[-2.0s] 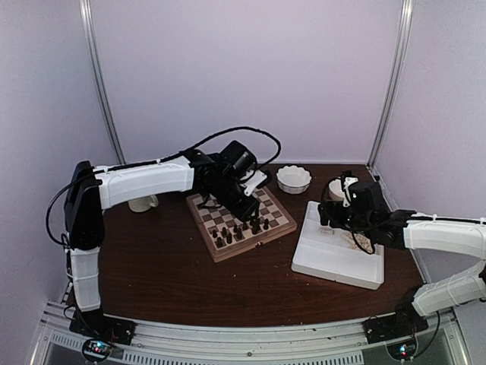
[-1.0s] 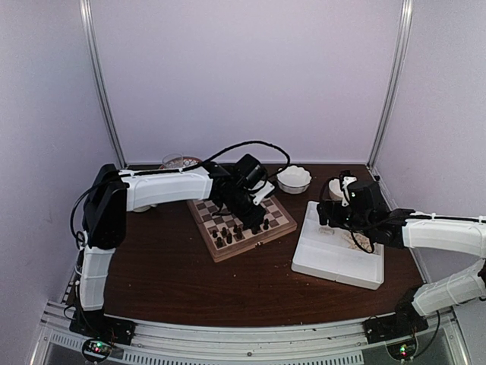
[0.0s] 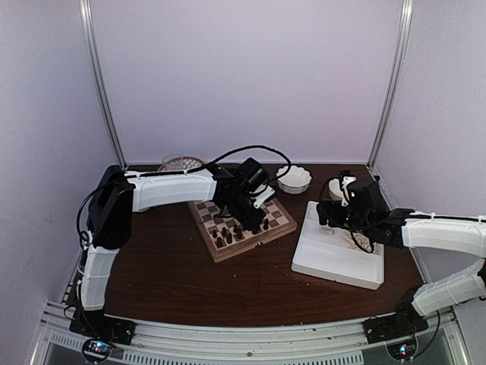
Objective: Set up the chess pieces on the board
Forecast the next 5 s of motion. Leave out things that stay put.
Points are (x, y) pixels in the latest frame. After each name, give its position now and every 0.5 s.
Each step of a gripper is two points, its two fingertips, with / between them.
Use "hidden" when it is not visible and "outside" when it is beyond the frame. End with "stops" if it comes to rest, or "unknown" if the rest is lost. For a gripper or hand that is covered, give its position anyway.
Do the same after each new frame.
robot's left gripper: (254, 221)/(258, 225) (253, 222)/(256, 226) (249, 225)/(252, 228) (247, 223)/(250, 227) (246, 222)/(252, 228) (246, 216)/(253, 223) (213, 197)/(229, 210) (164, 213)/(193, 223) stops
robot's right gripper: (318, 206)/(342, 207) (318, 207)/(342, 208) (317, 207)/(341, 208) (317, 208)/(341, 208) (317, 207)/(341, 208) (317, 208)/(341, 208) (321, 204)/(343, 206) (344, 214)/(364, 220) (321, 217)/(338, 223) (307, 214)/(312, 217) (304, 217)/(306, 218)

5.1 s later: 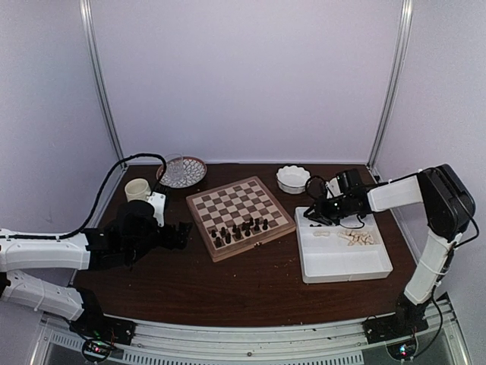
robot's left gripper: (163, 216)/(191, 224) (162, 215)/(191, 223) (162, 213)/(191, 222) (162, 213)/(191, 222) (162, 212)/(191, 222) (160, 212)/(189, 221) (147, 196)/(179, 203) (142, 169)/(176, 166) (155, 171)/(188, 171) (155, 176)/(188, 178) (149, 181)/(182, 183)
robot's right gripper: (304, 215)/(308, 217) (299, 223)/(310, 223) (301, 225)/(310, 223) (306, 224)/(309, 224) (314, 218)/(316, 217) (310, 223)/(322, 221) (328, 218)/(341, 218) (334, 206)/(349, 207) (347, 230)/(366, 240) (343, 232)/(357, 243) (345, 245)/(352, 250)

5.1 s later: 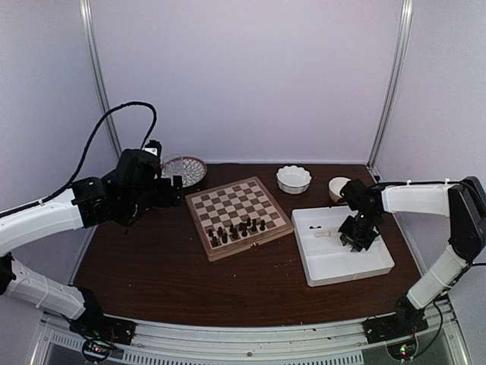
white compartment tray: (341, 246) (348, 252) (351, 254) stops
dark chess piece: (245, 231) (235, 233) stops
dark chess knight: hidden (336, 226) (327, 227) (323, 229) (317, 236) (314, 238) (311, 239) hidden hidden hidden hidden
robot's left gripper: (148, 182)/(181, 184) (149, 183)/(182, 184) (152, 185)/(184, 186) (153, 184)/(185, 184) (152, 184)/(184, 183) (140, 186)/(173, 184) (139, 191)/(171, 196) (147, 214)/(176, 216) (151, 212)/(179, 217) (145, 210)/(174, 217) (147, 213)/(176, 222)
robot's right gripper: (345, 245)/(351, 249) (365, 249)/(367, 250) (357, 236)/(365, 236) (356, 246)/(378, 251) (360, 257)/(361, 257) (355, 239)/(363, 239) (340, 206)/(349, 206) (310, 223)/(317, 223) (320, 221)/(326, 221) (316, 237)/(322, 237) (307, 241)/(315, 241)

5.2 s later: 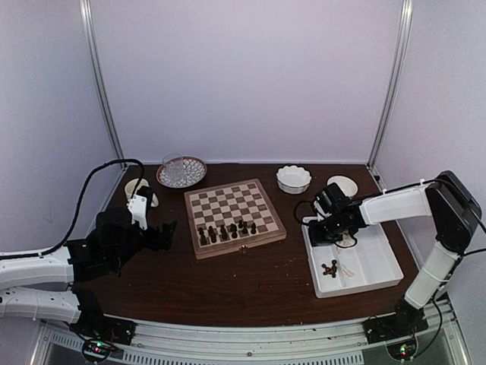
robot's left gripper: (147, 213)/(176, 222) (151, 214)/(179, 223) (184, 222)/(204, 240) (216, 248)/(223, 280) (229, 265)/(230, 294) (233, 275)/(232, 290) (233, 271)/(233, 292) (234, 267)/(234, 294) (233, 269)/(233, 283) (230, 271)/(231, 277) (230, 260)/(232, 269)
robot's right gripper: (307, 240)/(314, 239) (316, 231)/(320, 231) (292, 231)/(295, 230) (256, 261)/(257, 258) (235, 281)/(236, 279) (228, 287)/(228, 285) (227, 283)/(227, 281) (227, 281)/(227, 279) (229, 281)/(229, 279) (230, 280)/(231, 277) (234, 270)/(235, 268)

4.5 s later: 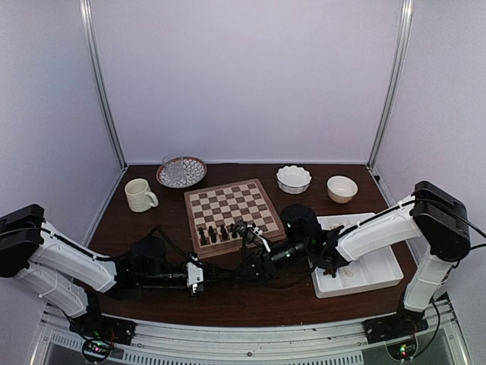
robot's left gripper: (230, 271)/(231, 277) (231, 262)/(232, 270) (220, 223)/(237, 247) (189, 234)/(215, 244) (199, 281)/(231, 287) (208, 292)/(232, 294) (216, 295)/(229, 296) (219, 293)/(224, 294) (213, 292)/(217, 293) (225, 287)/(227, 290) (230, 286)/(233, 289)
robot's right gripper: (230, 280)/(231, 277) (233, 270)/(235, 268) (253, 248)/(257, 245) (285, 228)/(292, 225) (295, 225)/(302, 222) (293, 227)/(300, 224) (292, 228)/(298, 225) (279, 239)/(284, 235) (255, 260)/(259, 254) (247, 270)/(251, 263) (239, 279)/(243, 271)

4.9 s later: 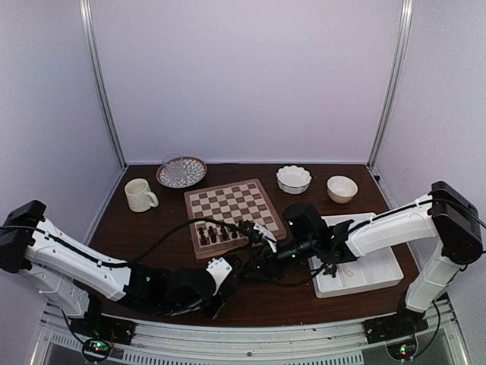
robot's left gripper: (230, 286)/(233, 289) (232, 284)/(235, 287) (234, 284)/(237, 287) (208, 259)/(225, 274) (146, 208)/(167, 211) (135, 213)/(157, 214) (136, 210)/(158, 211) stops
robot's right gripper: (240, 278)/(244, 270) (235, 284)/(238, 278) (236, 283)/(237, 281) (251, 259)/(253, 257) (269, 225)/(272, 224) (268, 216)/(271, 214) (265, 221)/(268, 220) (263, 226)/(266, 224) stops

